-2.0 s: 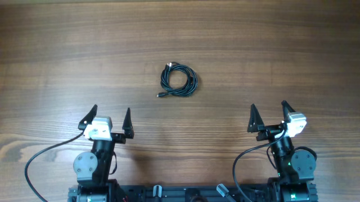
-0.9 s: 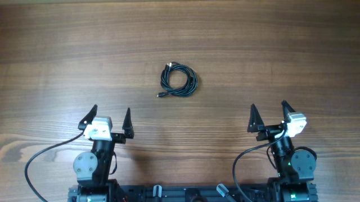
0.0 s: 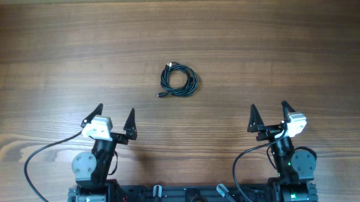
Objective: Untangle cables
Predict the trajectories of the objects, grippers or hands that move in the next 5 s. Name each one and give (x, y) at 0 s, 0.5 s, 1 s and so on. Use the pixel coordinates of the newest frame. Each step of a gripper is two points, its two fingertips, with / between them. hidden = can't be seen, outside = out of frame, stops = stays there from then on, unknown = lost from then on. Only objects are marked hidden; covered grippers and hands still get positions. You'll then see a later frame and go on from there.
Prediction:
black cable bundle: (179, 80) (179, 80) (179, 80) (179, 80) (179, 80) (179, 80) (179, 80) (181, 80) (185, 74) (187, 71) (190, 74)
robot's left gripper: (102, 104)/(132, 109) (121, 48)/(150, 57) (157, 55)/(179, 64) (145, 68)/(169, 62) (143, 74)/(167, 63) (135, 73)/(152, 58) (132, 78)/(147, 62) (137, 80)/(153, 64) (143, 77)/(159, 62) (155, 57)/(165, 52) (161, 82)/(170, 75)
robot's right gripper: (253, 105)/(282, 102) (253, 105)/(282, 102) (253, 105)/(282, 102) (256, 104)/(286, 102) (232, 117)/(249, 110) (228, 62)/(250, 57) (192, 67)/(207, 67) (194, 75)/(203, 74) (203, 82)/(204, 82) (201, 69)/(202, 69) (200, 70)/(201, 70)

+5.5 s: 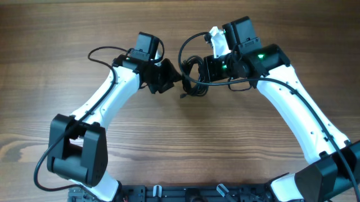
black cable bundle: (194, 76) (190, 78) (187, 79) (188, 77) (185, 74) (183, 75) (182, 77) stops
robot's left gripper: (174, 84)/(182, 78) (166, 56)/(166, 56) (178, 54)/(178, 54) (180, 65)/(180, 65) (174, 58)/(174, 58) (159, 54)/(159, 54) (164, 58)/(164, 58) (166, 63)/(166, 63) (186, 74)/(186, 74) (163, 66)/(163, 66) (164, 63)/(164, 63)
robot's right gripper: (201, 70)/(201, 70) (200, 70)/(201, 70) (195, 72)/(196, 72) (193, 66)/(194, 66) (190, 61)/(191, 61) (189, 66)/(190, 66) stops

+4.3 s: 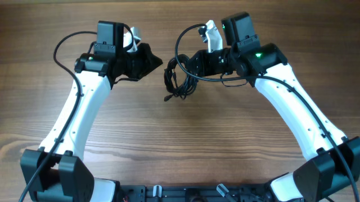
black cable bundle: (181, 77) (181, 78) (182, 79) (183, 80) (183, 81) (183, 79) (186, 87) (191, 96) (195, 104) (197, 103) (200, 101)
robot's left gripper: (162, 62)/(162, 62) (162, 63)/(162, 63) (166, 66)/(166, 66) (172, 70)/(172, 70) (164, 67)/(164, 67) (173, 76)/(173, 76) (184, 78)/(184, 78) (163, 71)/(163, 71) (164, 74)/(164, 74) (178, 92)/(190, 94) (187, 95)/(187, 95)
robot's right gripper: (187, 65)/(188, 65) (187, 67)/(188, 67) (187, 67)/(188, 67) (188, 68)/(189, 68) (188, 68)/(189, 68) (188, 68)/(189, 68) (182, 56)/(183, 56) (217, 81)/(218, 81) (202, 79)/(223, 83) (208, 82)/(229, 86) (206, 79)/(228, 83)

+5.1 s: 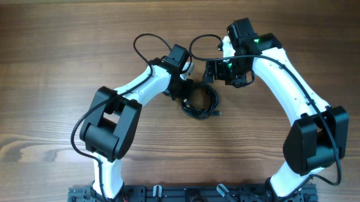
black cable bundle: (200, 101) (190, 83) (186, 74) (191, 70) (195, 64) (189, 69) (181, 78) (174, 88) (172, 91) (174, 91) (170, 77)
robot's left gripper: (187, 95)/(188, 95) (169, 72)/(170, 72) (173, 74)/(173, 73) (172, 72)/(172, 72) (178, 56)/(179, 56) (155, 57)/(160, 54) (139, 67)/(151, 59) (133, 67)/(144, 60) (156, 99)/(163, 95) (159, 100)/(164, 96) (155, 85)/(156, 85)
robot's right gripper: (203, 79)/(224, 82) (184, 71)/(199, 66) (193, 72)/(204, 67) (201, 66)/(201, 66) (218, 60)/(219, 60) (199, 65)/(200, 65) (207, 74)/(207, 74) (162, 92)/(179, 85) (200, 67)/(217, 68) (200, 70)/(217, 70) (190, 75)/(204, 76)

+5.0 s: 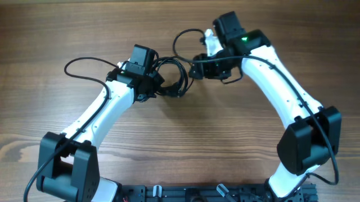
black cable bundle: (170, 77) (170, 76) (180, 74) (157, 65) (170, 86) (172, 94) (170, 94) (168, 94) (173, 87) (180, 74) (186, 65)
robot's left gripper: (155, 85)/(156, 85) (156, 84)/(156, 84) (153, 46)/(153, 46) (140, 36)/(140, 36) (177, 67)/(177, 67) (178, 90)/(190, 84) (114, 84)/(122, 74) (114, 86)/(123, 74) (114, 86)/(123, 74) (136, 59)/(141, 51) (168, 63)/(179, 53)
robot's right gripper: (190, 75)/(204, 76) (171, 73)/(185, 76) (195, 79)/(203, 82) (194, 66)/(207, 64) (203, 61)/(218, 61) (215, 55)/(231, 57) (160, 75)/(171, 75) (151, 93)/(160, 93) (150, 95)/(152, 95) (174, 52)/(174, 51) (180, 56)/(180, 56)

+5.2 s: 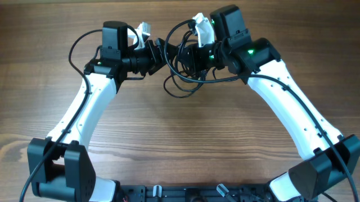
black cable bundle: (187, 66) (194, 61) (187, 62) (170, 69) (157, 90) (164, 100) (166, 98) (166, 98) (166, 98) (168, 101) (172, 94)
robot's left gripper: (169, 59)/(179, 50) (183, 71)/(183, 70) (160, 62)/(160, 62) (114, 33)/(114, 33) (125, 50)/(126, 50) (179, 79)/(199, 67) (96, 82)/(107, 57) (94, 85)/(106, 60) stops
robot's right gripper: (180, 58)/(181, 58) (181, 59)/(182, 59) (263, 50)/(263, 50) (247, 73)/(248, 74) (248, 79)/(248, 79) (238, 53)/(254, 56) (168, 92)/(178, 80) (160, 109)/(163, 97) (168, 101)/(169, 100) (157, 52)/(157, 52) outside

